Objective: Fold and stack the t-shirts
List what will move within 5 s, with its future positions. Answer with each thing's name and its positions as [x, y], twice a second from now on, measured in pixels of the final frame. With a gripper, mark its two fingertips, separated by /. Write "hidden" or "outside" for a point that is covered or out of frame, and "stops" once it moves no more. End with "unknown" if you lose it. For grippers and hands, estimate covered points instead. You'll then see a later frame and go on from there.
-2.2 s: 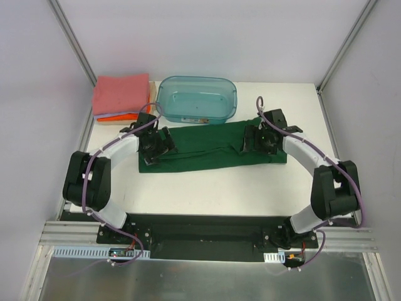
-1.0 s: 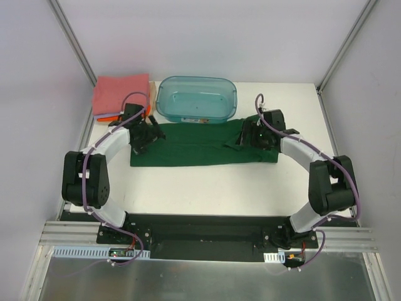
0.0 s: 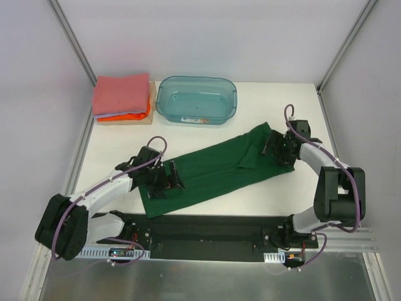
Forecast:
dark green t-shirt: [214, 172] [214, 172] [214, 173] [214, 173] [214, 173] [214, 172] [214, 171] [229, 158] [241, 152] stops
robot's left gripper: [167, 196]/[184, 188] [154, 187]/[172, 178] [152, 191]/[170, 182] [151, 190]/[170, 181] [153, 184]/[171, 175] [156, 179]/[174, 171] [167, 178]/[184, 170] [196, 183]/[212, 176] [213, 181]/[229, 174] [191, 181]/[208, 178] [186, 195]/[192, 194]
robot's right gripper: [260, 153]/[277, 161] [242, 158]/[260, 162] [229, 154]/[247, 157] [216, 144]/[233, 145] [229, 146]/[247, 147] [230, 145]/[248, 147] [245, 158]/[262, 164] [256, 124]/[271, 132] [263, 112]/[279, 118] [240, 135]/[259, 130] [222, 208]/[237, 196]

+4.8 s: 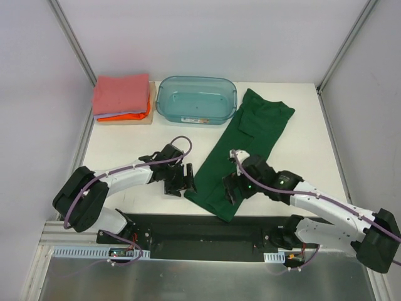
dark green t-shirt: [241, 152] [241, 152] [241, 152] [240, 155] [233, 164] [240, 155] [241, 153] stops
robot's left gripper: [182, 195]/[196, 192] [190, 195]/[190, 195] [191, 195]/[191, 195] [182, 190]/[182, 190] [174, 190]/[174, 190] [196, 159]/[197, 159] [215, 144]/[216, 144] [218, 144]/[219, 144] [213, 144]/[220, 142] [187, 145]/[206, 143] [168, 164]/[187, 159]
robot's right gripper: [225, 197]/[242, 187] [217, 216]/[227, 205] [225, 215]/[229, 211] [215, 218]/[215, 217] [199, 228]/[199, 227] [226, 190]/[227, 190] [247, 173]/[247, 173] [248, 170]/[249, 170] [248, 169]/[253, 168] [234, 160]/[252, 155] [213, 154]/[230, 151]

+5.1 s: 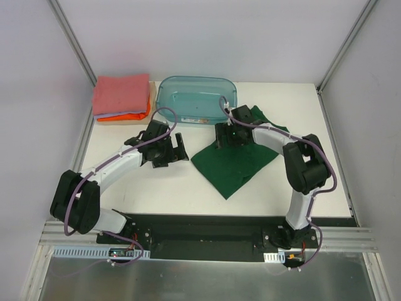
dark green t-shirt: [242, 151] [242, 151] [242, 151] [242, 151] [242, 151] [234, 160] [216, 173] [198, 183] [205, 179] [213, 175] [219, 173]
robot's left gripper: [169, 164]/[188, 158] [179, 161]/[196, 155] [195, 159]/[197, 159] [196, 161]/[196, 161] [195, 161]/[195, 161] [192, 163]/[192, 163] [166, 165]/[166, 165] [150, 162]/[150, 162] [178, 147]/[178, 147] [203, 138]/[203, 138] [218, 140]/[218, 140]
robot's right gripper: [217, 146]/[234, 144] [230, 144]/[248, 140] [229, 169]/[245, 167] [215, 194]/[229, 181] [220, 201]/[229, 192] [224, 197]/[225, 197] [188, 214]/[188, 214] [173, 215]/[173, 215] [206, 197]/[206, 197] [234, 186]/[234, 186] [249, 181]/[250, 181]

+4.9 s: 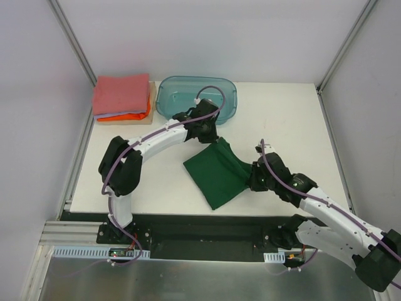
dark green t-shirt: [218, 172] [221, 173] [223, 173] [225, 174] [224, 173] [224, 173] [226, 174] [228, 173] [214, 164] [181, 143] [161, 121]
robot's left gripper: [216, 140]/[216, 140] [208, 139]/[228, 136] [220, 143]/[239, 141] [218, 151]/[236, 148] [200, 151]/[219, 148] [186, 163]/[205, 160] [200, 168]/[214, 166] [213, 172]/[214, 172] [193, 161]/[194, 161] [163, 132]/[163, 132] [146, 106]/[147, 107]
robot's right gripper: [248, 182]/[248, 182] [252, 174]/[270, 174] [231, 183]/[249, 180] [237, 175]/[256, 172] [239, 156]/[258, 153] [257, 165]/[277, 167] [256, 169]/[276, 171] [259, 168]/[280, 170] [264, 167]/[285, 170] [267, 166]/[289, 169] [267, 168]/[289, 171]

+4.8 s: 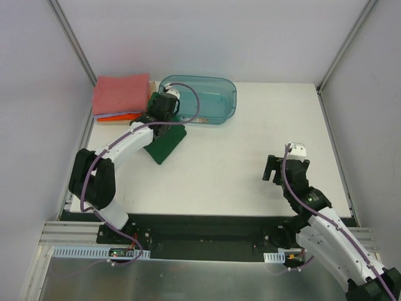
dark green t-shirt: [165, 130] [152, 101] [146, 78] [146, 73] [142, 72] [132, 77] [126, 82] [121, 86] stops
robot's left gripper: [150, 116]/[150, 116] [140, 86]/[141, 86] [134, 63]/[135, 63] [134, 59]/[135, 59] [134, 62]/[135, 62] [119, 69]/[119, 69] [111, 76]/[111, 76] [93, 79]/[113, 79] [102, 77]/[125, 71] [147, 143]/[168, 140] [146, 171]/[166, 166]

